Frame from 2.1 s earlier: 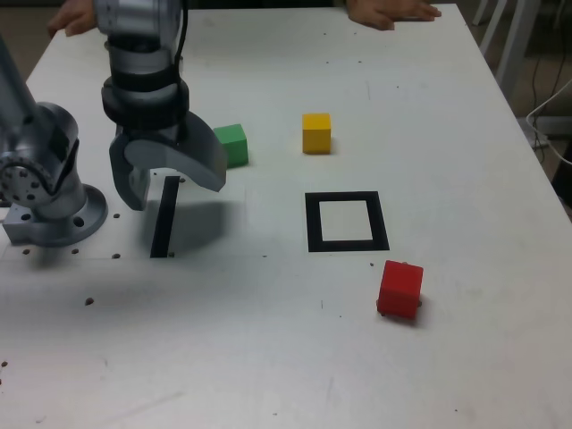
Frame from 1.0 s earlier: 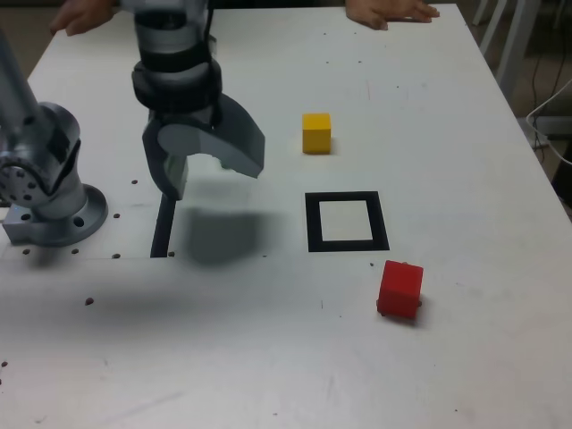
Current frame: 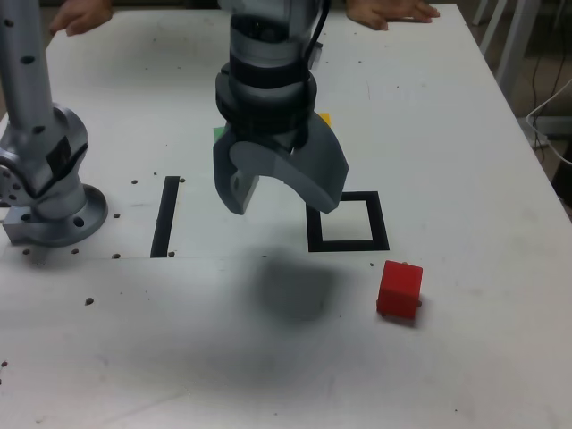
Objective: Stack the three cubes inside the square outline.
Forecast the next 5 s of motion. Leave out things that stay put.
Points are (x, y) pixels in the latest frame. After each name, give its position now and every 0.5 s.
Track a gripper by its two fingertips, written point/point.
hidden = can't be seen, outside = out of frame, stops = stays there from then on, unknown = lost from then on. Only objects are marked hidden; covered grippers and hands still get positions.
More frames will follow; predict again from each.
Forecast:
red cube: (399, 290) (399, 290) (399, 290) (399, 290) (399, 290) (399, 290) (398, 289) (390, 283) (381, 272) (355, 229) (326, 192)
gripper: (334, 223)/(251, 199) (357, 236)/(271, 209) (397, 262)/(307, 231) (427, 291)/(336, 257) (428, 313)/(346, 280) (436, 326)/(359, 295) (419, 334)/(360, 308) (398, 323)/(361, 308) (389, 314)/(364, 303) (363, 264)/(338, 256) (335, 227)/(311, 222)

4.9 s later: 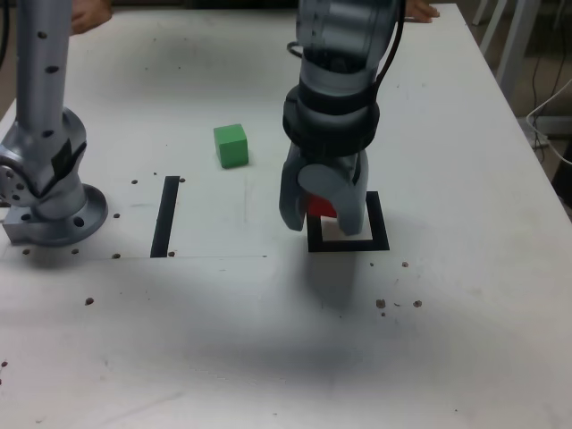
red cube: (324, 190) (333, 201) (335, 205) (337, 209) (338, 212) stops
gripper: (336, 224)/(312, 219) (350, 229)/(326, 226) (355, 232)/(328, 228) (368, 241)/(323, 233) (386, 245)/(315, 232) (369, 211)/(292, 199) (337, 171)/(261, 158) (351, 125)/(281, 118) (342, 137)/(280, 127) (341, 144)/(290, 136) (324, 149)/(297, 145)

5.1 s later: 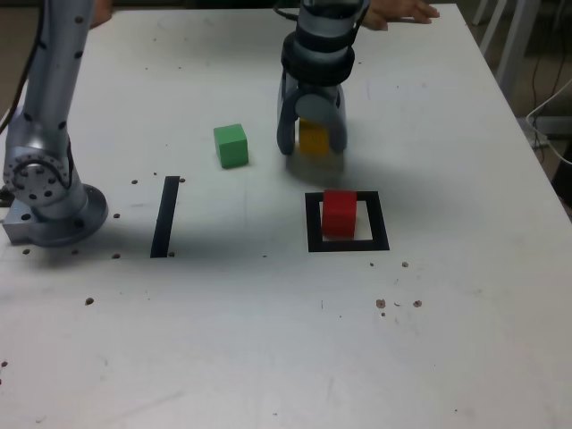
yellow cube: (314, 134) (311, 124) (310, 119) (316, 139) (322, 158) (327, 176) (329, 186) (335, 190) stops
gripper: (321, 151)/(297, 148) (311, 149)/(300, 148) (303, 131)/(293, 130) (307, 159)/(296, 157) (322, 177)/(310, 175) (324, 199)/(312, 196) (335, 208)/(319, 205) (342, 216)/(320, 211) (352, 216)/(321, 209) (393, 217)/(313, 198) (389, 202)/(307, 184)

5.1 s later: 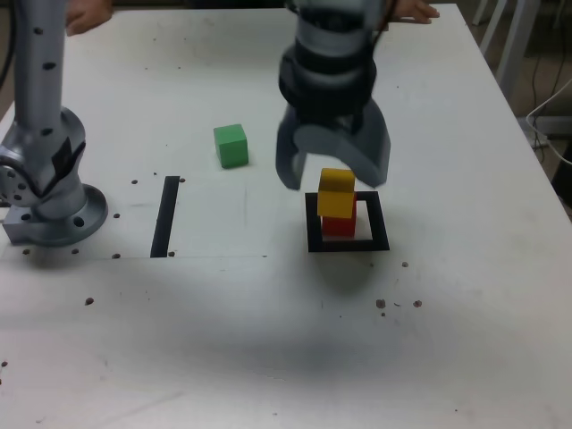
green cube: (231, 146) (231, 146) (231, 146) (231, 146) (231, 146) (232, 146) (236, 143) (253, 122) (271, 112) (288, 124) (306, 142)
gripper: (386, 190)/(303, 173) (340, 149)/(261, 137) (297, 139)/(225, 131) (268, 136)/(200, 131) (260, 147)/(203, 142) (251, 158)/(215, 155) (225, 149)/(222, 149) (245, 135)/(244, 135) (259, 117)/(257, 116) (283, 129)/(281, 129) (304, 150)/(303, 149)

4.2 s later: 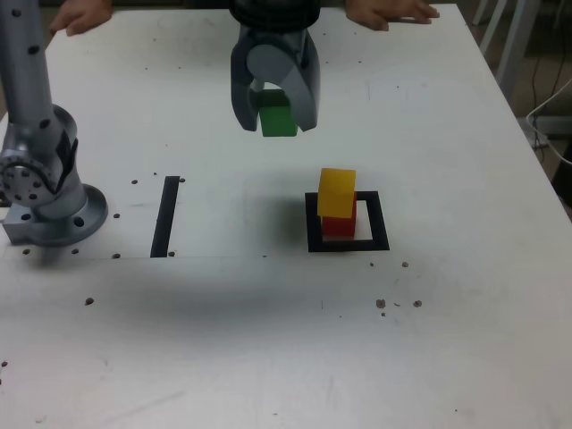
green cube: (277, 113) (295, 131) (313, 149) (325, 160) (329, 161) (332, 162) (335, 165) stops
gripper: (267, 121)/(266, 121) (294, 135)/(292, 135) (308, 157)/(306, 157) (321, 169)/(318, 169) (332, 175)/(319, 172) (383, 181)/(314, 164) (388, 179)/(309, 160) (371, 151)/(286, 134) (307, 142)/(223, 125) (243, 175)/(162, 151) (232, 176)/(149, 159)

